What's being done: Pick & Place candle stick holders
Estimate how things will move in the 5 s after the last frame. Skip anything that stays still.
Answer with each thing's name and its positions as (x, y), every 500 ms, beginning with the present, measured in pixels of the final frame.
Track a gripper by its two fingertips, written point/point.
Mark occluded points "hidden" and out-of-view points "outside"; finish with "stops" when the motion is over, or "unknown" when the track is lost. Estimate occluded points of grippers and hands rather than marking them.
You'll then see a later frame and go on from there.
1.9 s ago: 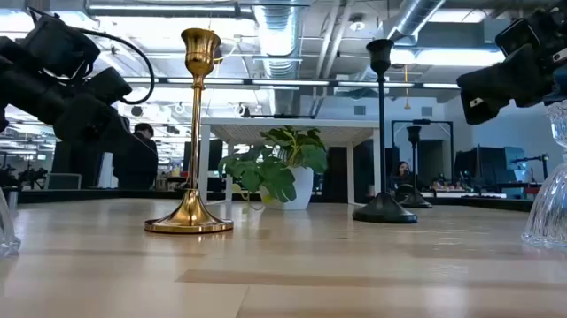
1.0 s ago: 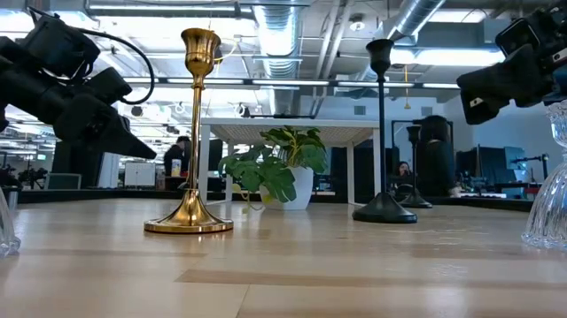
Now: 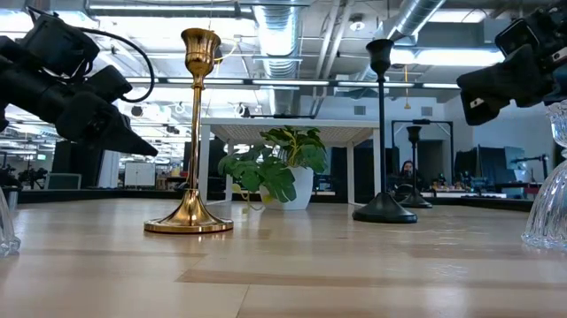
robot's left gripper: (156, 154)/(155, 154) (156, 154)/(155, 154) (157, 152)/(157, 152) (158, 151)/(157, 151) (160, 146)/(160, 146) (166, 136)/(166, 136) (168, 132)/(167, 131) (169, 129)/(169, 128) (171, 124)/(171, 124) stops
robot's right gripper: (459, 85)/(459, 85) (461, 90)/(461, 90) (461, 87)/(461, 87) (461, 86)/(461, 86) (458, 86)/(458, 86) (449, 73)/(449, 73) (453, 80)/(453, 80) (442, 120)/(442, 120) (437, 133)/(437, 133) (424, 146)/(424, 146) (416, 164)/(416, 164)

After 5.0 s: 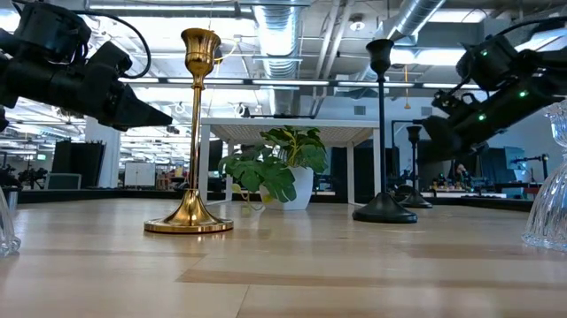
short black candlestick holder: (414, 168) (414, 168) (414, 168) (414, 168) (409, 167) (410, 167) (411, 167) (412, 167) (412, 167) (413, 167) (421, 158)
robot's left gripper: (171, 123)/(171, 123) (171, 123)/(171, 123) (171, 123)/(171, 123) (171, 123)/(171, 123) (171, 123)/(171, 123) (171, 123)/(171, 123) (171, 124)/(171, 123) (170, 139)/(170, 138) stops
robot's right gripper: (416, 164)/(416, 164) (412, 170)/(425, 170) (405, 151)/(420, 154) (406, 144)/(415, 146) (409, 144)/(409, 144) (414, 164)/(416, 164) (410, 169)/(413, 168) (409, 167)/(421, 165) (400, 148)/(411, 148) (396, 158)/(406, 159) (405, 157)/(406, 157)

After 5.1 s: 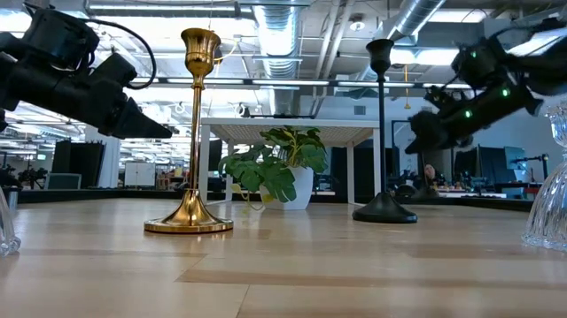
short black candlestick holder: (423, 156) (412, 101) (386, 66) (364, 66) (350, 82) (338, 93) (334, 92) (328, 100) (328, 101) (329, 102) (333, 101)
robot's left gripper: (171, 137)/(171, 136) (171, 135)/(171, 135) (176, 122)/(176, 122) (179, 111)/(179, 110) stops
robot's right gripper: (404, 151)/(405, 151) (403, 88)/(403, 88) (370, 60)/(370, 60) (336, 53)/(336, 53) (323, 81)/(323, 81) (325, 88)/(325, 88) (323, 87)/(323, 87) (311, 98)/(311, 98) (319, 97)/(319, 97) (318, 98)/(318, 98) (317, 100)/(318, 101)

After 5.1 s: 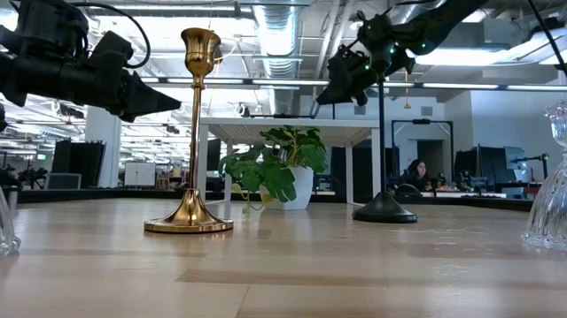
robot's right gripper: (317, 100)/(318, 102) (325, 92)/(331, 98) (376, 60)/(378, 66) (433, 35)/(433, 36) (453, 68)/(453, 68) (466, 46)/(466, 46) (446, 73)/(446, 73) (440, 98)/(440, 98) (430, 104)/(428, 104) (426, 111)/(408, 123) (406, 110)/(388, 123)

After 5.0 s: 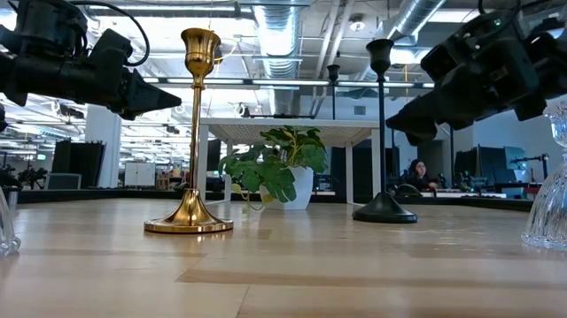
tall black candlestick holder: (383, 133) (383, 133) (383, 119) (384, 96) (361, 60) (343, 50) (344, 63) (343, 78) (341, 81) stops
robot's right gripper: (405, 110)/(387, 123) (380, 111)/(364, 126) (372, 120)/(370, 122) (372, 83)/(371, 84) (350, 47)/(350, 47) (332, 40)/(332, 40) (336, 57)/(336, 57) (335, 77)/(335, 77) (334, 80)/(335, 82) (333, 77)/(335, 83) (364, 58)/(366, 68)

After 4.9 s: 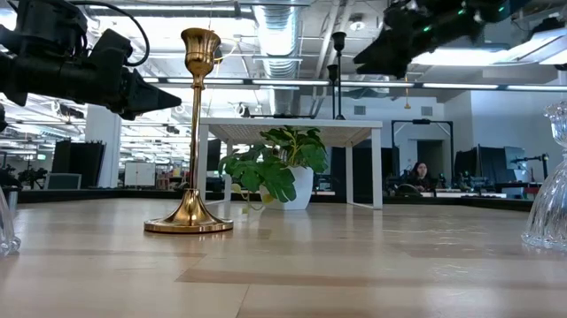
robot's left gripper: (181, 104)/(181, 104) (181, 104)/(181, 104) (181, 104)/(181, 104) (181, 104)/(181, 104) (181, 101)/(180, 101) (176, 92)/(176, 91) (175, 87)/(174, 87) (173, 72)/(173, 71) (162, 24)/(162, 24) (186, 36)/(186, 36) (187, 67)/(187, 67)
robot's right gripper: (354, 62)/(356, 71) (407, 70)/(407, 72) (420, 90)/(420, 90) (425, 116)/(425, 116) stops

